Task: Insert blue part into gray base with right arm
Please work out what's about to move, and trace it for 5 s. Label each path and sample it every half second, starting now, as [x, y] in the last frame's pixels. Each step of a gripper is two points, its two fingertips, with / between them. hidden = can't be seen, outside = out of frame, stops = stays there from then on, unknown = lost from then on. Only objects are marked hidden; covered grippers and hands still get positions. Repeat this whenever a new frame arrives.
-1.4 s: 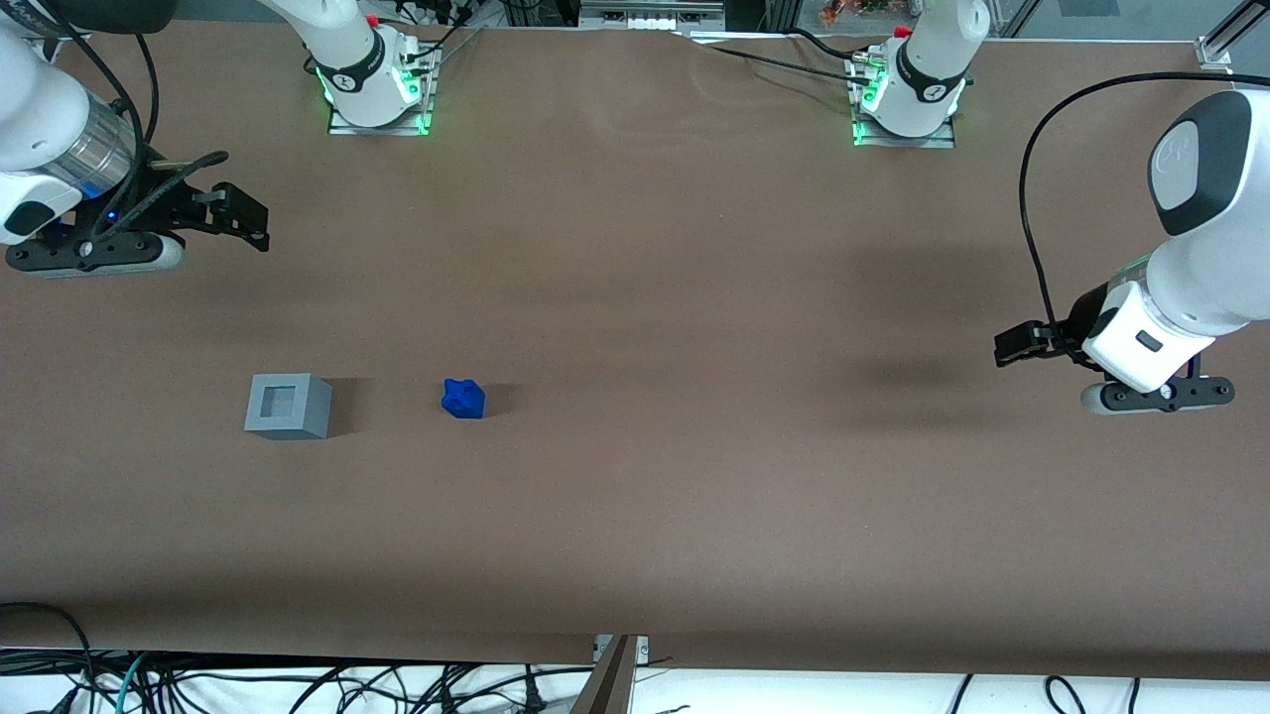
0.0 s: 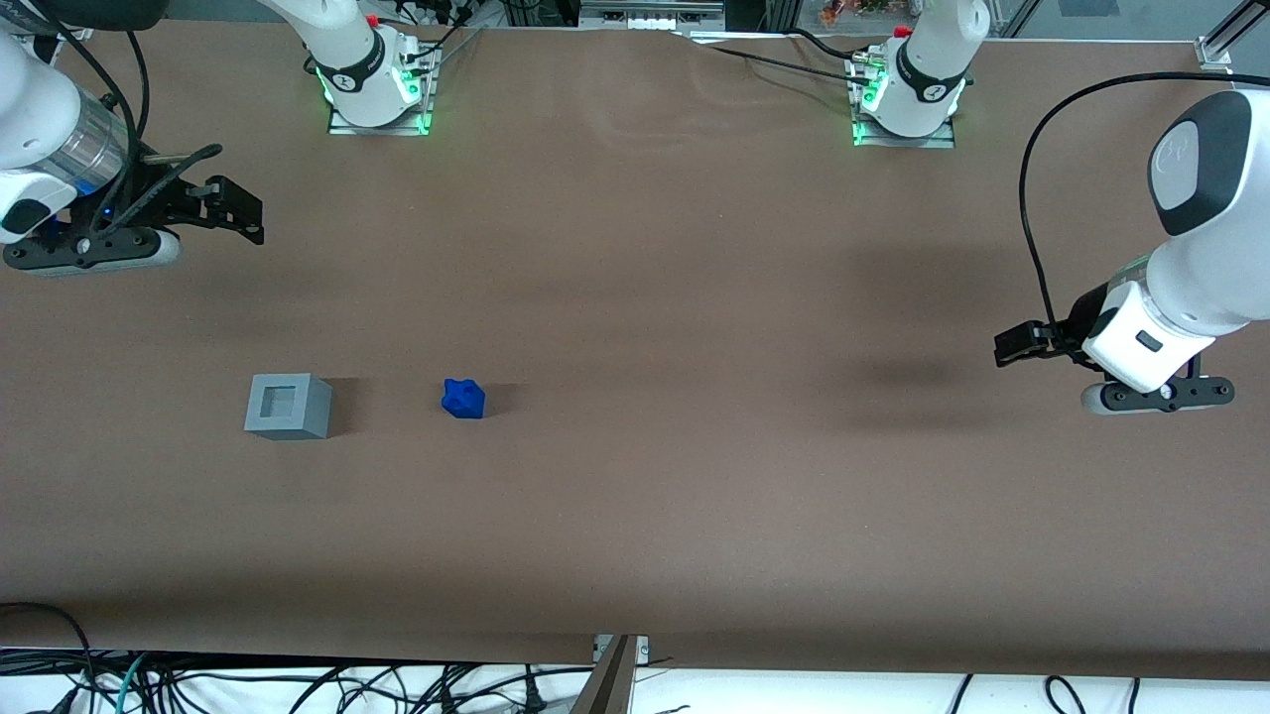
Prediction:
gripper: [180, 246]/[257, 237] [180, 246]/[257, 237] [181, 246]/[257, 237] [182, 246]/[258, 238] [185, 247]/[261, 238] [190, 249]/[267, 240] [208, 258]/[283, 254] [283, 290]/[353, 291] [371, 331]/[431, 336] [423, 362]/[476, 369] [438, 383]/[490, 388]

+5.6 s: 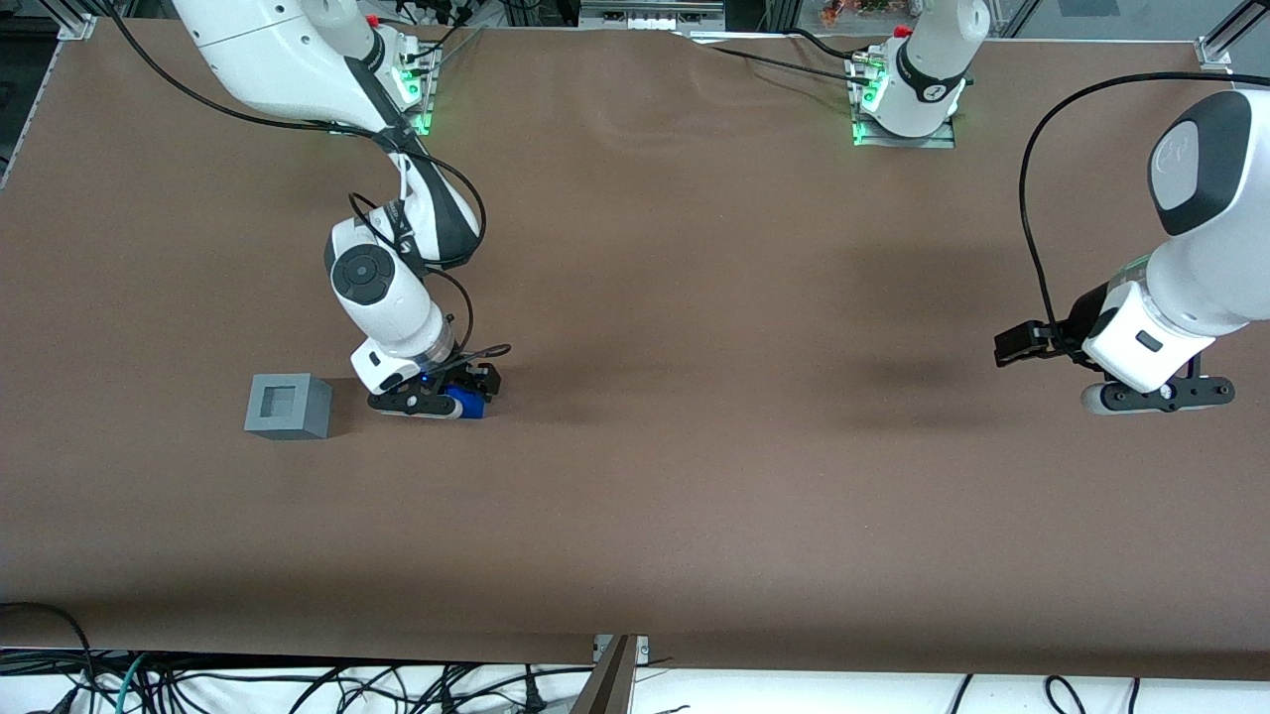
blue part: [462, 399] [415, 400] [367, 400] [296, 397] [255, 395] [262, 398] stops
gripper: [444, 393]/[488, 397] [449, 399]/[477, 401] [367, 396]/[399, 395] [271, 396]/[304, 391] [230, 392]/[262, 389] [242, 396]/[273, 394] [247, 399]/[278, 396] [251, 402]/[286, 400] [240, 405]/[297, 400] [222, 350]/[285, 343] [158, 283]/[229, 271]

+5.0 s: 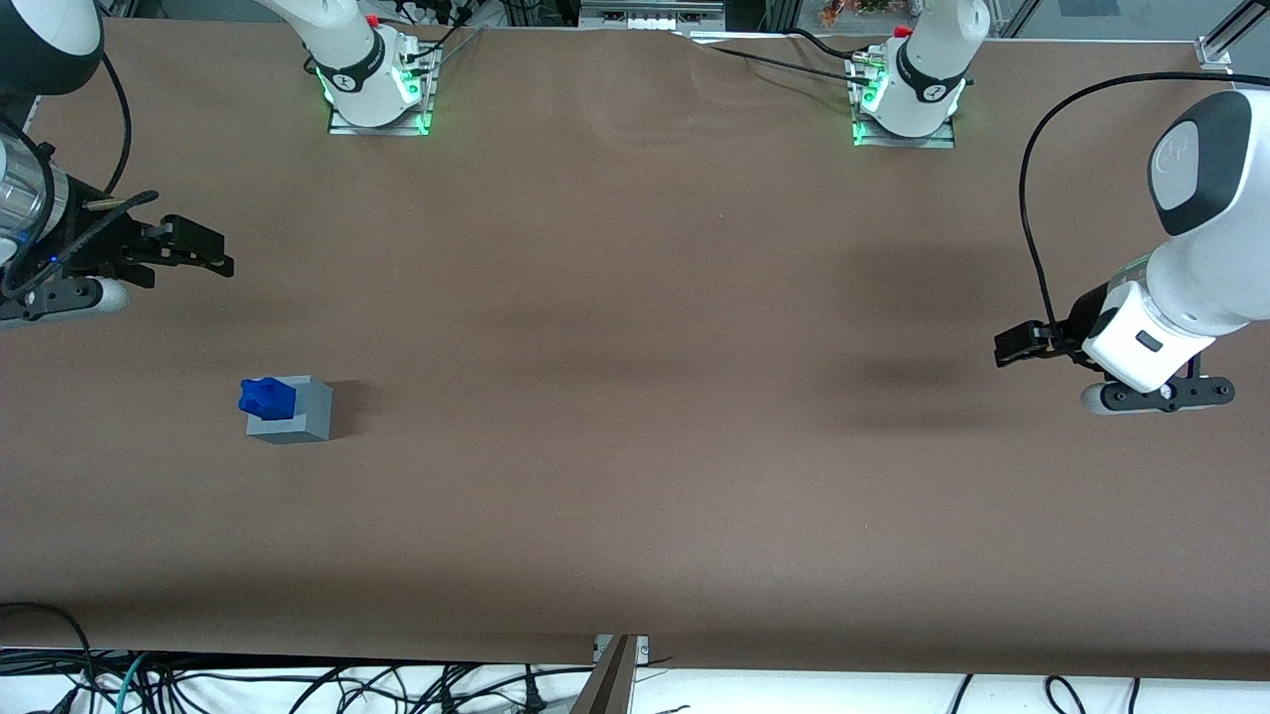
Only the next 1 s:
gripper: [157, 281]/[229, 270] [151, 269]/[223, 259] [171, 262]/[247, 250]

